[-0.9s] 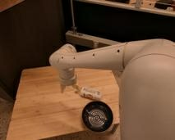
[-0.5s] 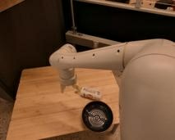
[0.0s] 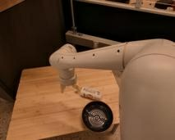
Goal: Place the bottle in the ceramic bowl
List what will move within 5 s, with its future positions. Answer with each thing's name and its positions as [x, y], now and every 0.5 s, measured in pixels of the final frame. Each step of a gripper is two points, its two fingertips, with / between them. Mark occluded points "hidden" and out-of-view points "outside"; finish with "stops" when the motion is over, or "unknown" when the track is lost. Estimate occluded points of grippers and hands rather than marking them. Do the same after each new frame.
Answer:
robot's right gripper: [62, 91]/[79, 89] [62, 91]/[79, 89] [62, 91]/[79, 89] [62, 90]/[79, 88] [67, 78]/[83, 75] [68, 76]/[84, 72] [72, 79]/[87, 73] [83, 83]/[97, 75] [83, 83]/[96, 75] [89, 85]/[95, 74] [92, 84]/[95, 74]

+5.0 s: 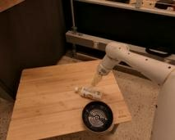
clear plastic bottle with white label: [89, 93] [89, 93] [89, 93] [89, 93] [89, 93] [89, 93] [88, 93] [90, 92] [98, 86] [101, 95] [98, 109]
robot's right gripper: [92, 84]/[95, 74] [90, 88]/[94, 76] [88, 94]/[92, 81] [88, 90]/[92, 77] [89, 94]/[92, 82] [89, 96]/[91, 85] [89, 94]/[89, 91] [90, 92]/[90, 91] [97, 86]/[97, 85] [101, 94]/[101, 91] [96, 116]/[97, 105]

